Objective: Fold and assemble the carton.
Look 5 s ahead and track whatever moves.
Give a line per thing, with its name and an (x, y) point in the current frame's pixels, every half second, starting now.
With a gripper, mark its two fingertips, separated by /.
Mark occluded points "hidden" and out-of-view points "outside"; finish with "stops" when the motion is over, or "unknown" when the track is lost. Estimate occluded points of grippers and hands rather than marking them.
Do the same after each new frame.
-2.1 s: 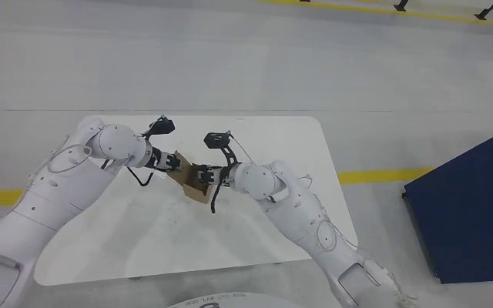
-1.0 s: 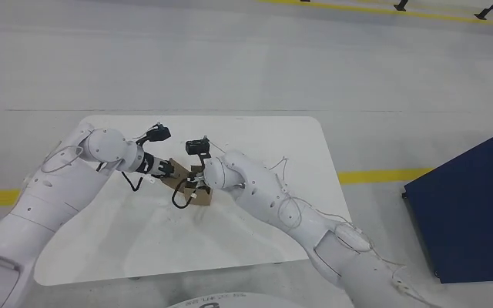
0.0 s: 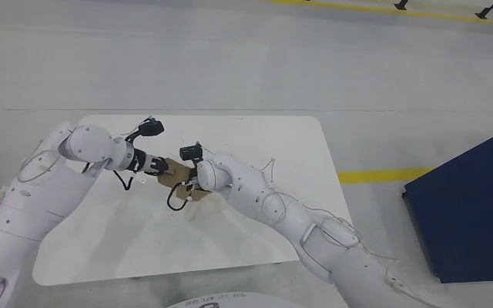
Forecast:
brown cardboard carton: (186, 180) (186, 178) (190, 178) (193, 178) (195, 174) (195, 171) (196, 169) (193, 159) (194, 159) (197, 156) (196, 154)
robot's left gripper: (175, 173)/(176, 173) (180, 174)/(180, 174) (181, 171)/(182, 171) (181, 169)/(181, 169) (178, 162)/(184, 162) (166, 158)/(195, 156) (166, 159)/(190, 156) (168, 160)/(191, 157) (168, 160)/(190, 157) (172, 162)/(194, 159) (175, 161)/(196, 159)
robot's right gripper: (195, 186)/(195, 186) (184, 180)/(184, 180) (184, 186)/(184, 186) (185, 175)/(186, 174) (201, 165)/(201, 165) (204, 158)/(204, 158) (198, 154)/(198, 154) (193, 157)/(193, 157) (204, 142)/(204, 142) (198, 152)/(198, 152) (196, 153)/(196, 153)

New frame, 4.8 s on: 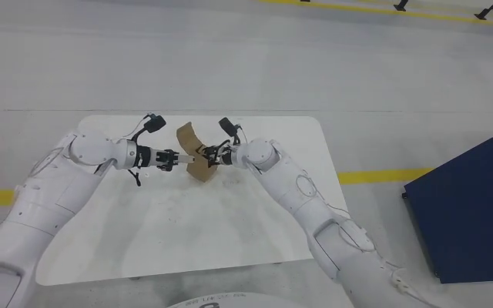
robot's left gripper: (173, 162)/(195, 160) (174, 160)/(186, 151) (167, 157)/(171, 144) (157, 176)/(179, 174) (183, 169)/(183, 169) (191, 164)/(192, 164) (194, 161)/(196, 160) (192, 161)/(197, 159) (189, 163)/(198, 160) (185, 163)/(200, 158) (178, 167)/(202, 160)
robot's right gripper: (198, 155)/(198, 155) (194, 150)/(194, 150) (195, 152)/(195, 152) (212, 149)/(212, 149) (206, 149)/(206, 149) (208, 146)/(208, 146) (206, 152)/(206, 153) (205, 155)/(205, 155) stops

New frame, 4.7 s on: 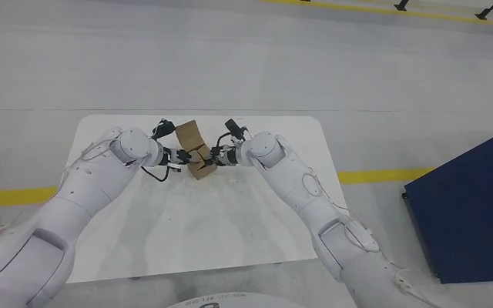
brown cardboard carton: (196, 152) (196, 154) (196, 156) (196, 158) (197, 164) (197, 169) stops
robot's left gripper: (179, 166)/(202, 159) (183, 167)/(198, 162) (184, 165)/(192, 163) (183, 167)/(184, 167) (175, 172)/(199, 173) (155, 163)/(184, 151) (162, 163)/(191, 148) (160, 161)/(189, 146) (163, 164)/(194, 153) (169, 156)/(194, 145) (179, 134)/(204, 134)
robot's right gripper: (205, 158)/(206, 158) (205, 158)/(205, 158) (207, 150)/(208, 150) (213, 150)/(213, 150) (214, 151)/(214, 151) (213, 155)/(213, 155) (202, 175)/(202, 175) (200, 177)/(200, 177) (200, 177)/(200, 177) (203, 175)/(203, 175) (210, 175)/(210, 175)

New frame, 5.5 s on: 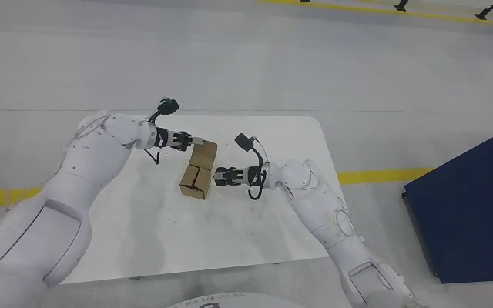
brown cardboard carton: (198, 171) (198, 171) (199, 172) (200, 161) (190, 123) (196, 137) (195, 145) (193, 153) (193, 158) stops
robot's left gripper: (187, 143)/(205, 141) (189, 148)/(208, 150) (194, 159)/(206, 162) (202, 150)/(202, 150) (183, 115)/(183, 115) (194, 134)/(194, 134) (198, 142)/(199, 141) (165, 142)/(182, 141) (146, 150)/(165, 128) (162, 153)/(181, 128) (147, 150)/(174, 130)
robot's right gripper: (213, 176)/(213, 176) (213, 178)/(213, 178) (213, 179)/(214, 179) (213, 180)/(213, 180) (213, 172)/(213, 173) (210, 165)/(211, 165) (223, 168)/(223, 168) (217, 184)/(217, 185) stops

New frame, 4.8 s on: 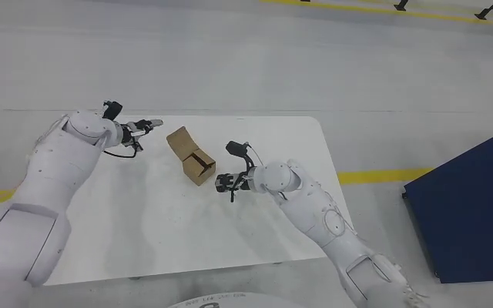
brown cardboard carton: (193, 158) (194, 160) (195, 161) (192, 162) (190, 146) (196, 156) (197, 164) (195, 169) stops
robot's left gripper: (140, 146)/(164, 121) (163, 144)/(187, 125) (172, 149)/(194, 137) (183, 142)/(184, 142) (176, 129)/(177, 129) (187, 141)/(187, 140) (182, 144)/(183, 144) (185, 153)/(185, 153) (158, 151)/(175, 144) (159, 154)/(173, 145) (174, 150)/(176, 149)

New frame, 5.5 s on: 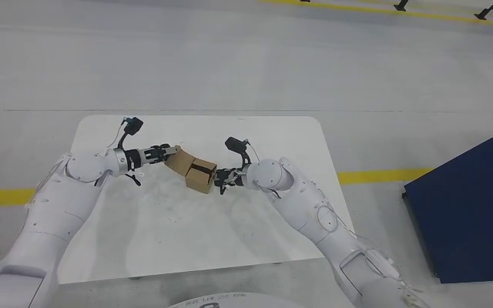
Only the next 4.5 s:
robot's left gripper: (173, 151)/(179, 149) (177, 151)/(178, 151) (184, 152)/(184, 152) (194, 159)/(195, 159) (185, 164)/(207, 159) (177, 156)/(201, 152) (170, 164)/(193, 162) (174, 165)/(199, 165) stops

